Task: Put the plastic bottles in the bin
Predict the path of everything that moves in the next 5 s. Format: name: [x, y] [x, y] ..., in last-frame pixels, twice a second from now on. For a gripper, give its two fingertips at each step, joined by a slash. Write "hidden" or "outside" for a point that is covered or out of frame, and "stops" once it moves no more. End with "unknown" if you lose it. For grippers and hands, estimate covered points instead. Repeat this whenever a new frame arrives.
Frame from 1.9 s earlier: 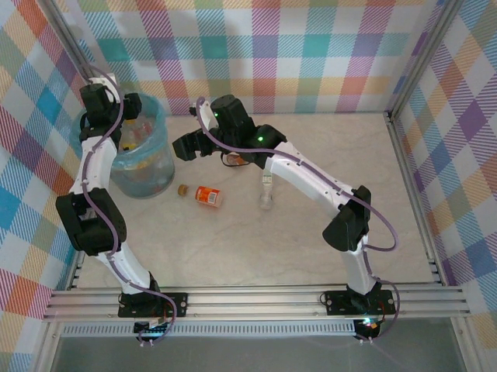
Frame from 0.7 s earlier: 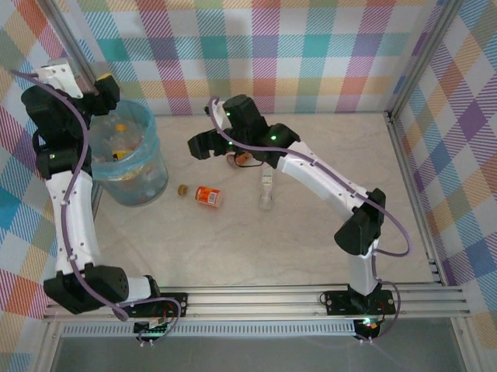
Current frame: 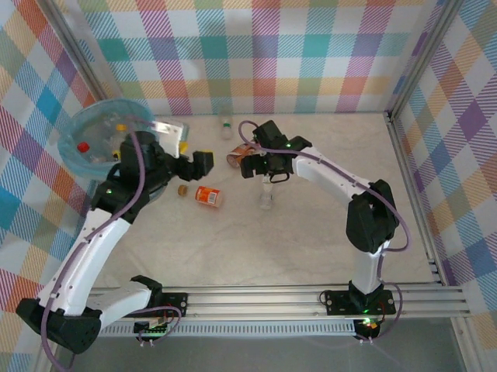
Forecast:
clear bottle with green and white label: [266, 188] [266, 188] [268, 187] [271, 185] [261, 170] [256, 174] [250, 177] [240, 170] [197, 143] [127, 112] [88, 112]
robot's left gripper: [188, 145]/[211, 152] [199, 164]/[223, 166] [197, 166]/[221, 167] [196, 162]/[220, 164] [217, 144]/[239, 143] [238, 156]/[256, 155] [240, 156]/[254, 155] [230, 150]/[243, 148] [175, 123]/[191, 119] [99, 94]/[121, 87] [44, 98]/[63, 87]
robot's right gripper: [248, 170]/[273, 166] [255, 180]/[278, 178] [260, 184]/[278, 183] [263, 184]/[277, 183] [254, 170]/[265, 165] [245, 176]/[254, 168] [242, 181]/[250, 171] [237, 177]/[250, 163] [224, 160]/[237, 145] [172, 151]/[183, 138] [147, 158]/[159, 152]

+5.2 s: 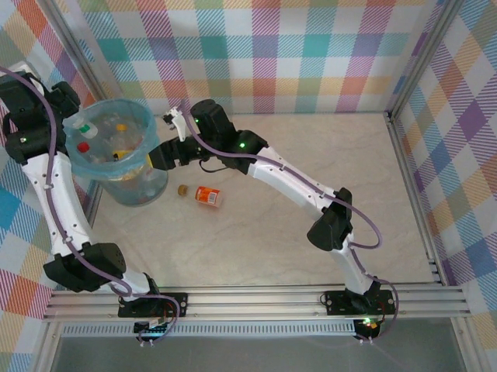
clear bottle with green and white label: [75, 115] [95, 135] [102, 146] [104, 149] [103, 150] [102, 152] [102, 152] [102, 152] [102, 153] hidden hidden
bottle with orange label: [202, 195] [202, 195] [202, 195] [202, 195] [202, 195] [202, 195] [202, 195] [202, 195] [202, 195] [205, 190] [209, 184]
robot's left gripper: [44, 101]/[62, 91] [72, 120]/[89, 113] [81, 129]/[99, 123] [80, 140]/[107, 130] [69, 116]/[85, 107] [92, 146]/[103, 139] [82, 123]/[101, 112] [167, 163]/[186, 164] [178, 182]/[198, 184] [173, 182]/[194, 184] [169, 181]/[191, 183]
robot's right gripper: [147, 161]/[159, 154] [148, 164]/[159, 156] [152, 169]/[162, 161] [152, 170]/[163, 163] [155, 172]/[165, 166] [156, 171]/[167, 165] [181, 161]/[195, 151] [217, 189]/[229, 174] [216, 199]/[226, 184] [208, 205]/[218, 190] [209, 209]/[217, 197]

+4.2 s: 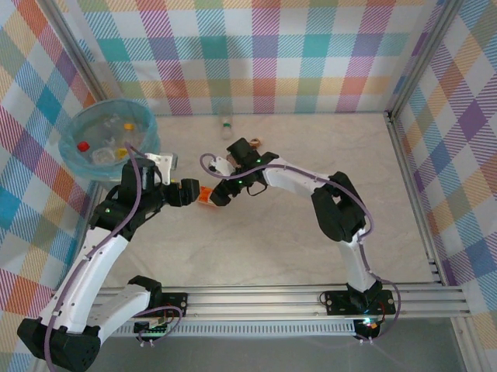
bottle with orange label: [202, 195] [207, 188] [211, 181] [216, 174] [220, 169] [224, 164] [228, 159] [156, 109] [99, 108] [90, 126] [94, 135]
robot's left gripper: [175, 182]/[197, 184] [171, 181]/[193, 183] [168, 179]/[191, 181] [173, 144]/[194, 142] [190, 134]/[204, 127] [200, 136]/[207, 130] [199, 132]/[201, 131] [128, 91]/[135, 88] [62, 88]/[72, 82] [60, 101]/[71, 97] [81, 115]/[103, 110]
robot's right gripper: [213, 200]/[223, 185] [206, 207]/[216, 193] [211, 208]/[218, 197] [228, 194]/[235, 181] [238, 182]/[245, 167] [236, 184]/[242, 168] [232, 185]/[240, 166] [206, 151]/[223, 131] [188, 150]/[203, 137] [155, 174]/[167, 162] [156, 174]/[168, 162]

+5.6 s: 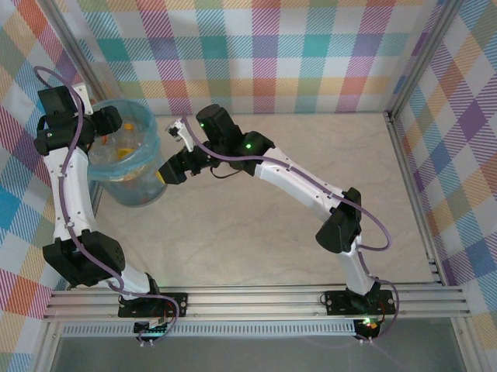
brown coffee bottle: hidden [243, 153] [243, 153] [243, 153] [246, 152] [248, 149] [250, 140] [247, 150] [238, 159] [228, 156] [158, 128]
robot's left gripper: [95, 122]/[114, 116] [143, 103]/[165, 105] [196, 139]/[215, 144] [202, 145]/[221, 150] [202, 144]/[220, 149] [197, 140]/[217, 143] [203, 119]/[221, 113] [224, 132]/[237, 125] [228, 134]/[235, 130] [213, 128]/[220, 125] [122, 90]/[134, 87]
robot's right gripper: [159, 175]/[172, 163] [200, 139]/[220, 137] [235, 135]/[257, 139] [234, 147]/[254, 153] [236, 154]/[252, 160] [240, 156]/[253, 160] [243, 153]/[255, 155] [244, 168]/[251, 165] [238, 177]/[243, 172] [232, 175]/[242, 165] [222, 153]/[236, 145]

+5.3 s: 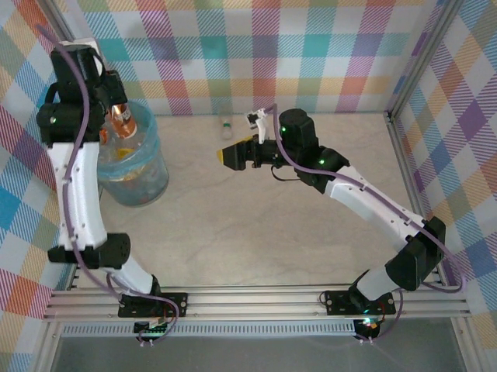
brown coffee bottle: [119, 113] [119, 136] [120, 138] stops
second clear bottle with green label: [226, 124] [226, 124] [226, 124] [226, 124] [226, 124] [226, 124] [226, 124] [226, 124] [226, 124] [227, 124] [230, 134]
robot's left gripper: [96, 81]/[109, 79] [102, 108]/[116, 106] [102, 110]/[125, 107] [110, 112]/[131, 108] [178, 94]/[199, 95] [209, 118]/[227, 116] [214, 127]/[230, 125] [215, 134]/[229, 130] [221, 134]/[229, 132] [221, 135]/[230, 133] [225, 150]/[234, 148]
robot's right gripper: [218, 154]/[233, 147] [214, 156]/[228, 149] [208, 154]/[223, 147] [198, 144]/[216, 140] [242, 139]/[261, 140] [256, 142]/[276, 145] [255, 147]/[274, 150] [255, 148]/[273, 151] [256, 153]/[274, 157] [256, 153]/[274, 157] [257, 148]/[275, 152]

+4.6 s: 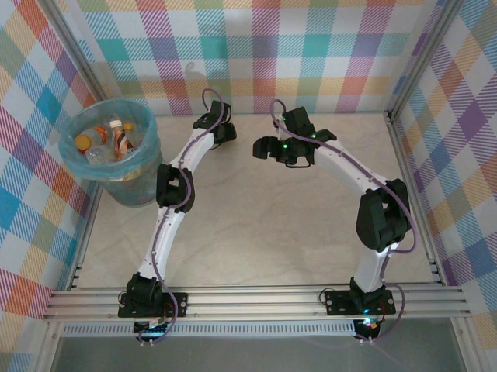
second clear bottle with green label: [227, 124] [231, 136] [234, 168] [233, 162] [232, 155] [230, 147] [240, 141] [247, 153] [249, 165] [227, 157] [167, 124]
robot's left gripper: [222, 136]/[230, 134] [226, 156]/[235, 154] [225, 188]/[235, 186] [226, 184]/[235, 183] [228, 170]/[238, 171] [225, 167]/[235, 168] [203, 157]/[223, 161] [222, 124]/[241, 128] [242, 139]/[254, 147] [245, 140]/[252, 146] [160, 98]/[176, 95]
robot's right gripper: [256, 153]/[274, 156] [259, 149]/[277, 153] [261, 155]/[279, 160] [258, 156]/[275, 164] [243, 147]/[258, 157] [225, 150]/[234, 156] [234, 147]/[243, 149] [244, 165]/[247, 156] [250, 185]/[247, 175] [251, 187]/[247, 175] [248, 161]/[261, 147]

